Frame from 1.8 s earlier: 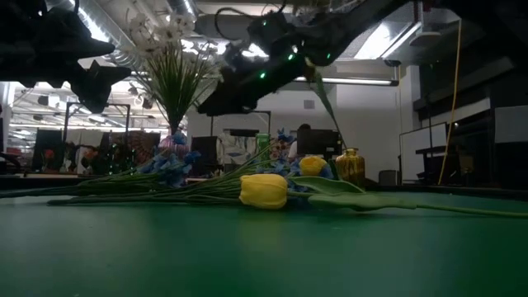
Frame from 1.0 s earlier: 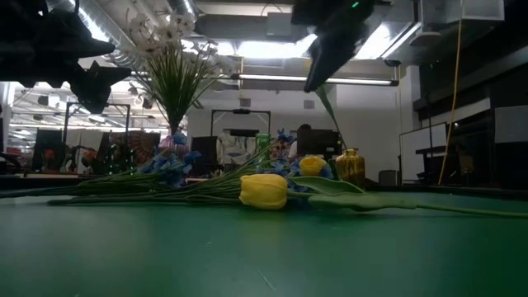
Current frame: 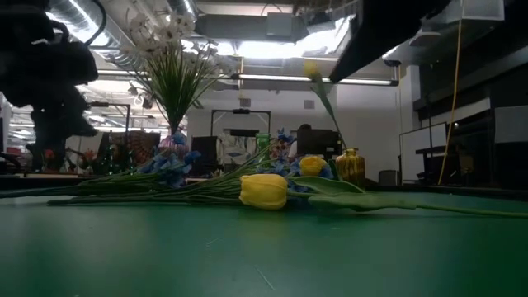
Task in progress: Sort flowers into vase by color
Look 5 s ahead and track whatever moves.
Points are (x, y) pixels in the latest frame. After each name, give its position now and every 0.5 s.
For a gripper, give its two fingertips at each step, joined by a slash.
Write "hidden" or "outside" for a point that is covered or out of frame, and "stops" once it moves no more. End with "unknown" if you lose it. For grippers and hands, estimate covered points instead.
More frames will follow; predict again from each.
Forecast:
blue flower bunch: (136, 177) (136, 177) (136, 177) (149, 165) (166, 150) (181, 58) (169, 18) hidden (228, 8) (237, 12) (240, 12)
blue flower bunch: (231, 172) (231, 172) (231, 172) (237, 170) (244, 167) (249, 172) (249, 176) stops
yellow tulip: (314, 168) (314, 168) (314, 168) (319, 168) (324, 168) (329, 169) stops
robot's left gripper: (94, 133)/(86, 111) (61, 152)/(60, 138) (62, 187)/(61, 182) (67, 198)/(65, 199) (77, 176)/(77, 176) (151, 76)/(151, 75) outside outside outside outside outside
robot's right gripper: (336, 76)/(333, 80) (352, 76)/(348, 78) (352, 77)/(348, 78) (350, 76)/(347, 77) (344, 71)/(345, 73) (352, 16)/(360, 23) outside outside outside outside outside

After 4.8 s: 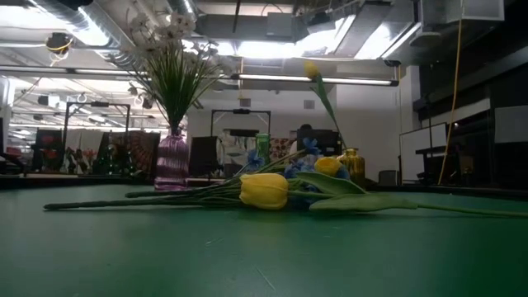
blue flower bunch: (237, 12) (245, 12) (253, 13) (259, 25) (269, 40) (271, 48) (273, 47) (275, 47) (273, 58) (269, 76) (267, 89)
robot's right gripper: outside outside outside (246, 36)/(247, 36) (262, 71)/(264, 71) (258, 80)/(259, 81) (257, 72)/(258, 72) (264, 76)/(265, 76) (261, 86)/(262, 86) (256, 104)/(259, 105) (252, 109)/(260, 110)

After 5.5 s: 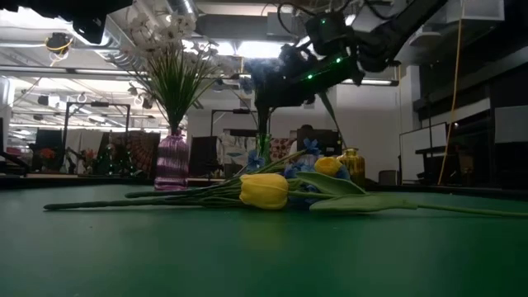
blue flower bunch: (249, 177) (249, 177) (249, 177) (249, 177) (249, 177) (249, 177) (248, 179) (248, 181) (259, 169) (280, 118) (262, 37)
yellow tulip: (329, 169) (329, 169) (329, 169) (329, 169) (329, 169) (329, 169) (329, 169) (332, 168) (340, 170) (345, 172) (345, 173)
robot's left gripper: outside outside (142, 68)/(141, 67) (168, 93)/(167, 92) (187, 133)/(186, 128) (205, 154)/(209, 146) (212, 187)/(218, 185) (208, 201)/(215, 199) (211, 194)/(212, 194) (227, 112)/(228, 112) (232, 26)/(232, 26)
robot's right gripper: (254, 105)/(265, 106) (283, 109)/(290, 108) (317, 97)/(320, 95) (326, 86)/(329, 83) (331, 88)/(333, 86) (331, 88)/(333, 86) (331, 88)/(333, 85) (331, 88)/(333, 85) (329, 86)/(332, 84) (335, 52)/(341, 50) outside

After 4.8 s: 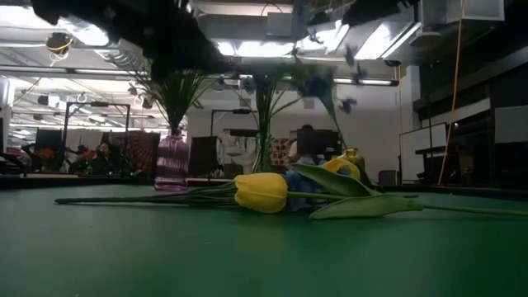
blue flower bunch: (285, 70) (229, 3) (177, 4) (182, 4) (198, 5) (204, 6) (205, 7) (205, 8) (216, 13) (226, 17) (242, 17)
robot's left gripper: (228, 66)/(229, 66) outside outside outside outside outside outside outside outside outside outside
robot's right gripper: (342, 22)/(349, 24) outside outside outside outside outside outside outside outside outside outside

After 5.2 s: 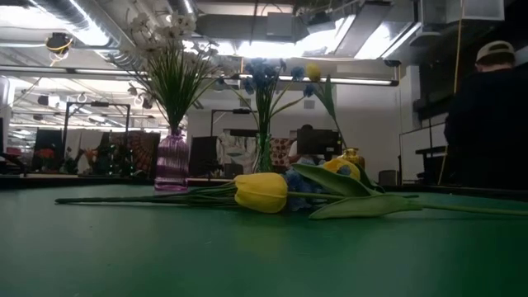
blue flower bunch: (255, 15) (264, 17) (270, 22) (273, 34) (277, 43) (278, 43) (274, 39) (268, 51) (266, 62) (268, 63) (272, 57)
robot's left gripper: outside outside outside outside outside outside outside (124, 1)/outside (124, 4)/outside (121, 14)/outside (121, 14)/outside
robot's right gripper: outside outside (268, 22)/(269, 23) (259, 56)/(259, 57) (263, 61)/(264, 61) (266, 56)/(267, 56) (263, 38)/(263, 38) (254, 76)/(254, 76) (246, 82)/(247, 82) (250, 80)/(251, 80) (258, 69)/(258, 69)

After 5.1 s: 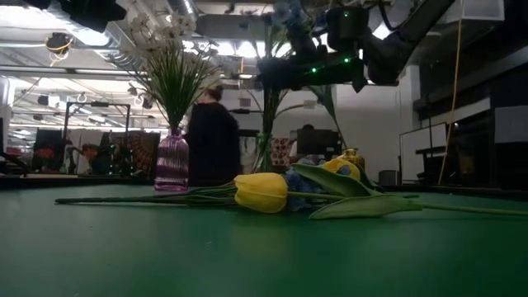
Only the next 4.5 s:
blue flower bunch: (273, 56) (271, 64) (271, 83) (271, 89) (269, 95) stops
robot's left gripper: (122, 14)/outside (123, 15)/outside (124, 15)/outside (125, 16)/outside (125, 16)/outside (125, 16)/outside (124, 17)/outside (122, 78)/(96, 65) (149, 125)/(123, 121) (178, 183)/(166, 191)
robot's right gripper: (257, 78)/(258, 78) (258, 87)/(259, 87) (257, 104)/(258, 104) (257, 115)/(260, 116) (251, 115)/(258, 116) (260, 114)/(268, 114) (279, 133)/(282, 133) (316, 124)/(314, 124) (330, 121)/(326, 119) (341, 117)/(334, 115)

